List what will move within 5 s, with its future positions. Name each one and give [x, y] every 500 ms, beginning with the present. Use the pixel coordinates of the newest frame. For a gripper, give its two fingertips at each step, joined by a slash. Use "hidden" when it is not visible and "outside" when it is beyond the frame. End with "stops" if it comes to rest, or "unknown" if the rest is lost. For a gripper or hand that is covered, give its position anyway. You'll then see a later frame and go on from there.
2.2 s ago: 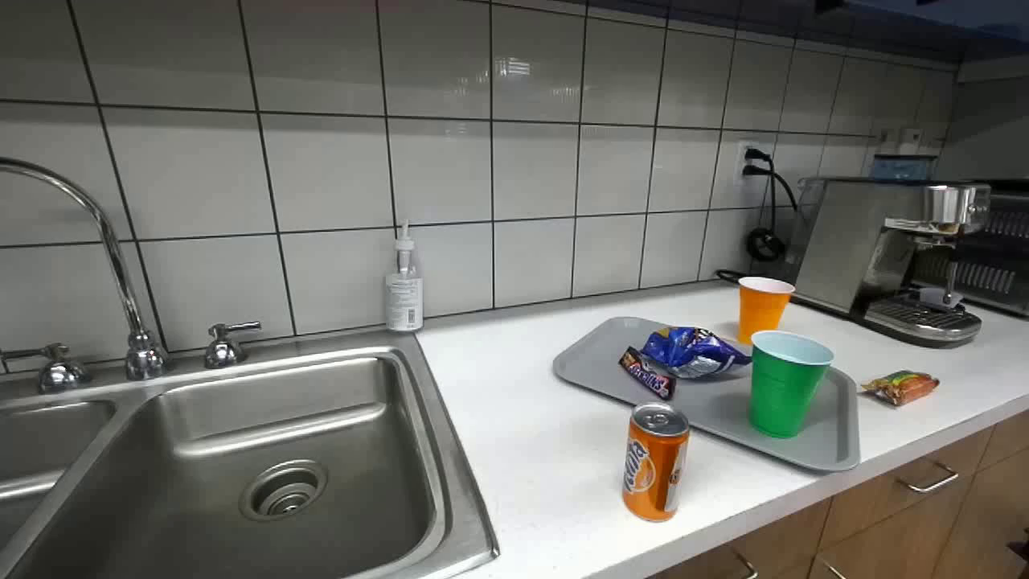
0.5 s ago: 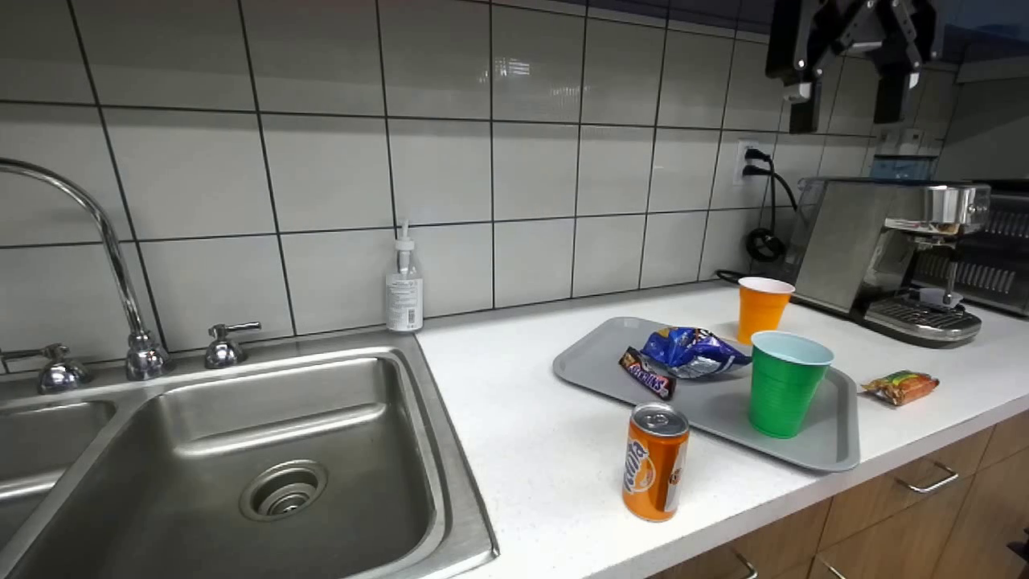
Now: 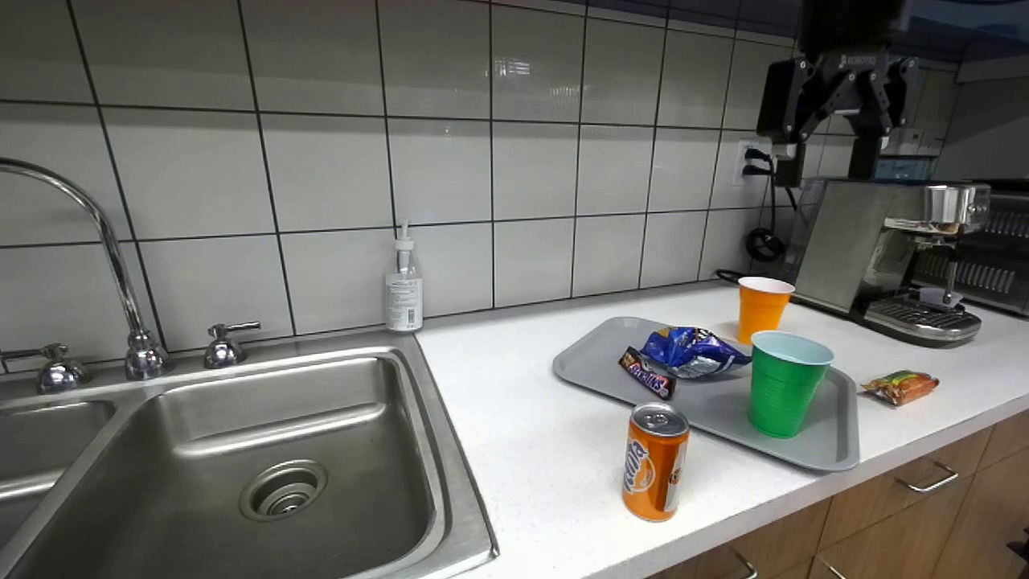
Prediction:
green plastic cup: [788, 383] [788, 383] [788, 383] [788, 383] [788, 383] [788, 383] [788, 383] [789, 384] [791, 384] [778, 368] [746, 346]
gripper: [856, 177]/[792, 185] [840, 213]/[779, 224] [827, 240]/[768, 252] [816, 275]/[758, 286] [809, 313]/[751, 325] [805, 336]/[747, 350] [796, 341]/[738, 355] [782, 357]/[744, 366] [767, 366]/[763, 367] [755, 349]/[752, 350] [720, 329]/[717, 330]

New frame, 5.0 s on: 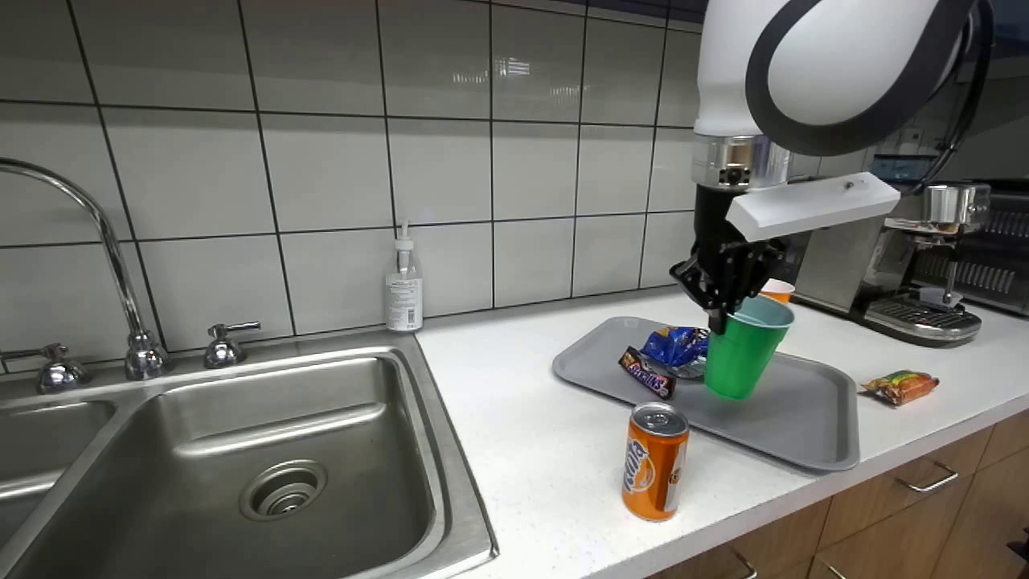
green plastic cup: [746, 346] [694, 346] [638, 355] [591, 372] [572, 382] [554, 392] stops
gripper: [720, 329]/[717, 330] [667, 329]/[664, 330] [612, 340]/[609, 341] [559, 361]/[556, 362] [533, 371]/[525, 374] [541, 356]/[496, 376] [547, 317]/[481, 339] [572, 290]/[505, 306] [627, 284]/[561, 297] [678, 278]/[616, 290] [714, 278]/[655, 287]

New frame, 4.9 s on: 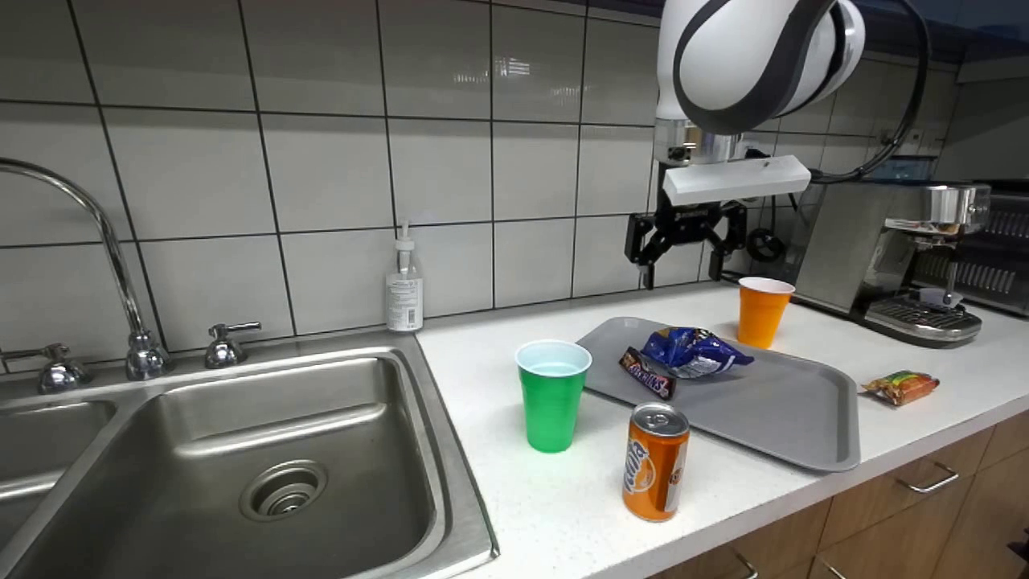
gripper: [710, 277]/[651, 287] [733, 285]/[676, 294] [744, 301]/[693, 313] [739, 308]/[691, 321] [740, 309]/[692, 321] [745, 310]/[698, 322] [738, 320]/[698, 334] [720, 327]/[683, 341] [713, 329]/[676, 343] [704, 336]/[680, 345] [692, 342]/[691, 342]

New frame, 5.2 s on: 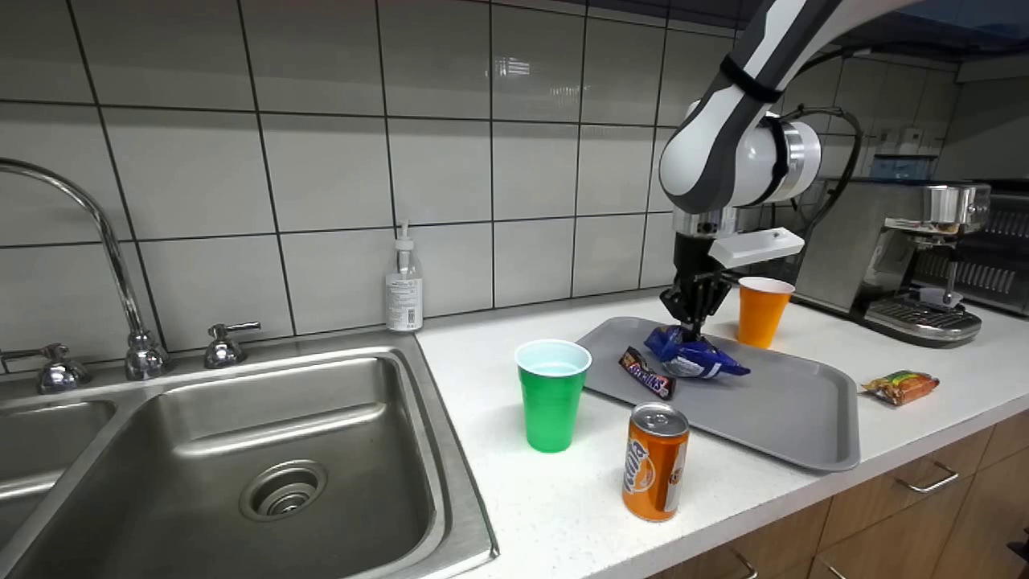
blue chip bag: [691, 354] [682, 346] [659, 335] [627, 329] [593, 324] [560, 326] [535, 333] [525, 339] stops
gripper: [692, 342]/[691, 342] [683, 336]/[682, 336] [660, 323]/[660, 323] [629, 317]/[628, 317] [594, 313]/[593, 313] [561, 315]/[560, 315] [536, 323]/[535, 323] [527, 328]/[525, 329] [533, 315]/[512, 328] [551, 302]/[514, 323] [580, 298]/[542, 320]

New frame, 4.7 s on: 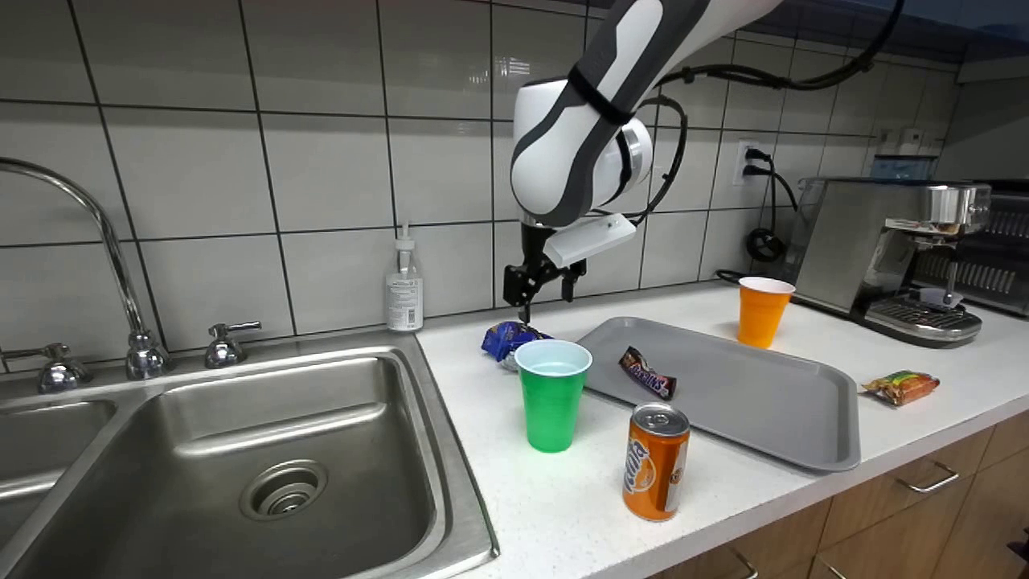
gripper: [564, 300]/[527, 321] [596, 299]/[558, 322] [631, 311]/[591, 335] [660, 328]/[619, 352] [679, 339]/[636, 362] [679, 349]/[634, 369] [677, 359]/[631, 377] [672, 362]/[626, 377] [656, 372]/[635, 378] [650, 374]/[642, 376] [650, 363]/[643, 365]

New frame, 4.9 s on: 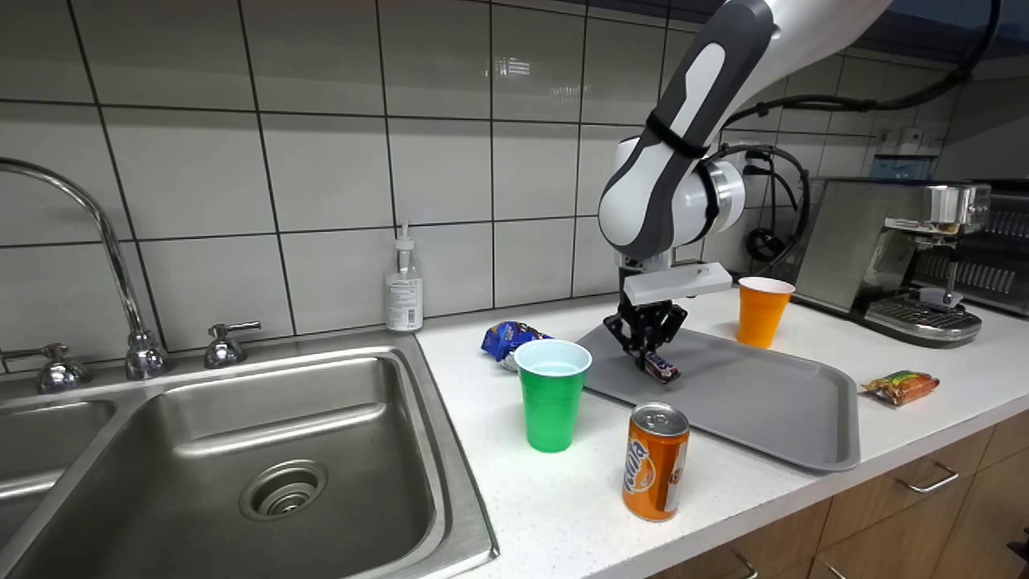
Snickers candy bar: [653, 362] [653, 342] [648, 333] [647, 327] [666, 320] [684, 316] [695, 310] stops
gripper: [650, 366]/[642, 368] [650, 345]/[642, 346] [645, 333]/[637, 335] [644, 329]/[636, 331] [663, 322]/[655, 323] [681, 317]/[673, 319] [694, 310]/[686, 311] stops

